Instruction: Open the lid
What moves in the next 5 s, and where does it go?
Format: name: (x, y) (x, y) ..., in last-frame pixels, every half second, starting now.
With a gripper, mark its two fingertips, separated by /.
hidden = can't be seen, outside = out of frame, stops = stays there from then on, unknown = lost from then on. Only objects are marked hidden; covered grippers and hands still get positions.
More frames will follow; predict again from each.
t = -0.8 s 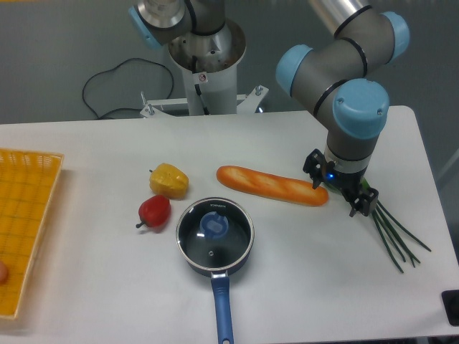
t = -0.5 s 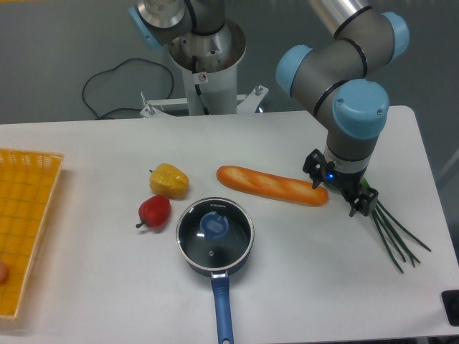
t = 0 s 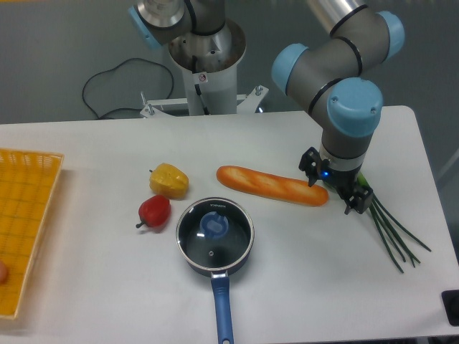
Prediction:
gripper: (349, 212)/(315, 186) (340, 195)/(305, 174) (319, 185)/(285, 164) (283, 191)/(248, 172) (244, 201)/(210, 183) (238, 209)/(204, 190) (241, 218)/(206, 199) (241, 223)/(206, 204) (237, 229)/(202, 210) (233, 229)/(198, 211) (232, 231)/(197, 213)

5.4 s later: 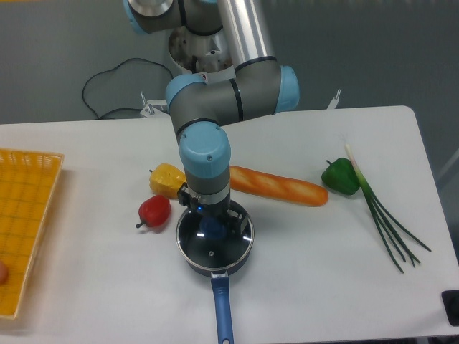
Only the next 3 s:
glass lid with blue knob: (215, 234) (213, 233) (213, 233) (214, 232) (218, 230) (231, 226) (246, 223)
gripper: (231, 231)/(199, 215) (227, 230)/(202, 217) (223, 229)/(205, 220) (223, 228)/(209, 221) (227, 225)/(212, 218) (241, 217)/(226, 210) (259, 215)/(244, 208)

